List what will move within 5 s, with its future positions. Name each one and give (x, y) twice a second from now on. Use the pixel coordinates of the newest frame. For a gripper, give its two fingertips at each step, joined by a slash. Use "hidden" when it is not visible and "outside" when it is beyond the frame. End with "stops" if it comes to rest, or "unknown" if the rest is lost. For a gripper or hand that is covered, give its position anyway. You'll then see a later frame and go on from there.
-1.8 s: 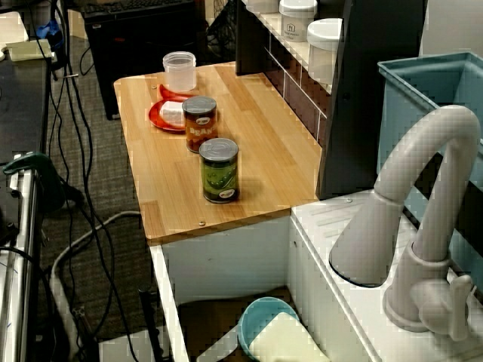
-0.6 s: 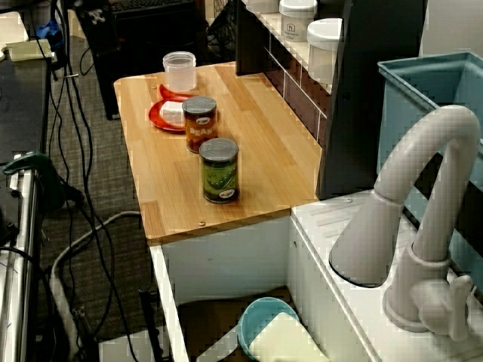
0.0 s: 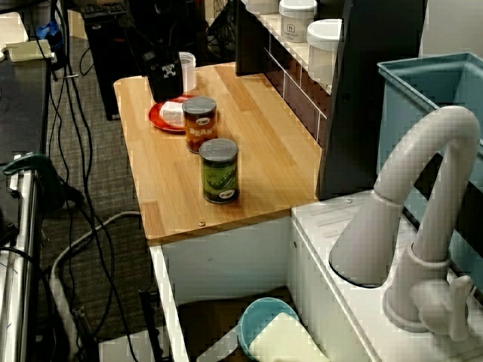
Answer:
black robot gripper: (169, 100)/(168, 95) (161, 132)/(161, 128) (156, 145)/(155, 140) (161, 151)/(160, 147) (160, 151)/(159, 146) (159, 156)/(158, 152) (152, 185)/(150, 180) (177, 199)/(174, 195) (198, 200)/(194, 198) (209, 201)/(204, 200) (234, 191)/(230, 191)

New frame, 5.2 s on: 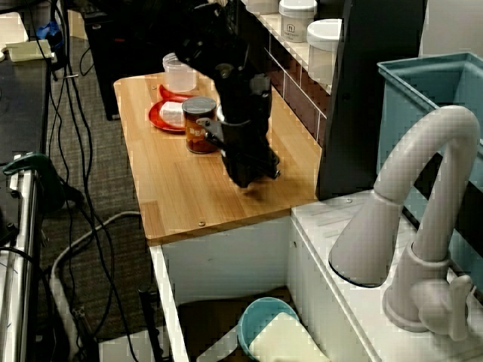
green can: hidden (252, 142) (251, 138) (250, 135) (249, 131) (249, 131) (249, 131) (251, 131) (260, 128) stops
orange beans can: (201, 124) (201, 124) (201, 124) (201, 124) (201, 124) (206, 122) (212, 120) (218, 116) (226, 108) stops
black robot gripper: (246, 186)/(241, 186) (255, 169)/(250, 169) (241, 164)/(236, 164) (227, 160)/(222, 159) (213, 155)/(208, 154) (212, 150)/(208, 149) (212, 146)/(207, 145) (214, 140)/(210, 139) (230, 129)/(225, 127) (225, 128)/(220, 126) (223, 127)/(218, 126)

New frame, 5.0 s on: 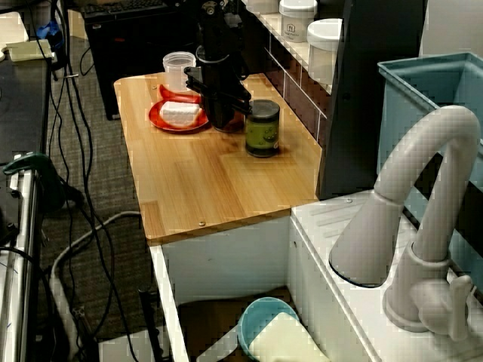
orange beans can: (229, 106) (232, 99) (236, 93) (237, 89) stops
black robot gripper: (223, 127)/(218, 126) (227, 116)/(223, 114) (232, 104)/(228, 102) (231, 97)/(220, 94) (220, 102)/(195, 90) (210, 101)/(188, 87) (206, 100)/(189, 84) (202, 99)/(189, 82) (198, 101)/(189, 83) (194, 104)/(188, 84) (185, 110)/(181, 89)

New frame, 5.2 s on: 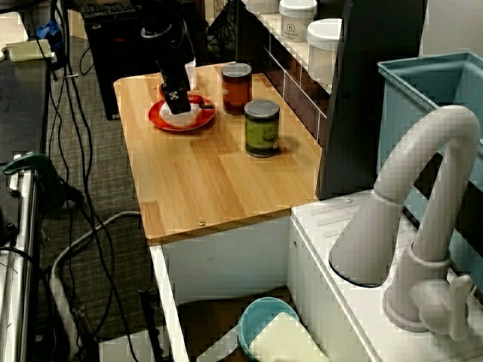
white and orange toy sushi: (180, 114) (180, 114) (180, 114) (180, 114) (184, 112) (188, 110) (188, 106) (192, 103) (197, 115) (202, 129) (206, 143)
black robot gripper: (181, 113)/(177, 92) (179, 115)/(175, 93) (180, 120)/(176, 97) (183, 125)/(179, 103) (188, 127)/(184, 106) (193, 126)/(188, 106) (192, 121)/(187, 101) (195, 118)/(191, 98) (201, 130)/(196, 110) (206, 146)/(202, 126) (211, 159)/(206, 139)

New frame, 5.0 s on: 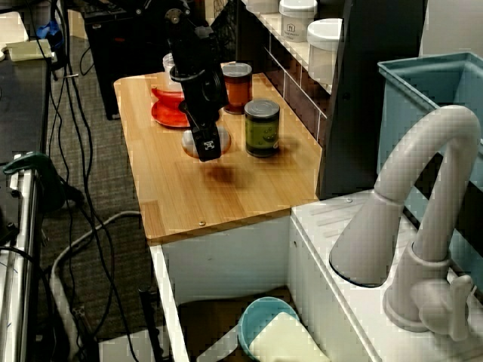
white and orange toy sushi: (206, 143) (213, 156) stops
black robot gripper: (211, 159)/(206, 139) (217, 172)/(213, 151) (220, 170)/(211, 143) (214, 146)/(206, 122) (209, 122)/(201, 100) (204, 98)/(196, 78) (200, 93)/(193, 74) (196, 93)/(190, 75) (192, 94)/(186, 75) (191, 100)/(185, 81) (193, 107)/(188, 90)

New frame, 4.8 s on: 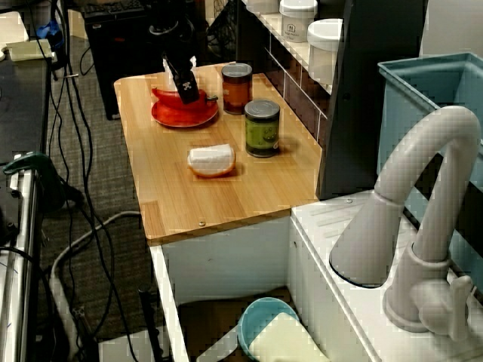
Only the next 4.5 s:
red chili pepper: (183, 99) (183, 98) (186, 97) (189, 96) (192, 96) (192, 115) (192, 127) (193, 129) (192, 135) (192, 135)
black robot gripper: (191, 103)/(186, 84) (196, 112)/(191, 95) (201, 111)/(195, 94) (205, 110)/(200, 93) (209, 109)/(204, 93) (208, 129)/(203, 112) (208, 142)/(203, 125) (210, 143)/(205, 126) (208, 141)/(202, 121) (208, 126)/(202, 105)

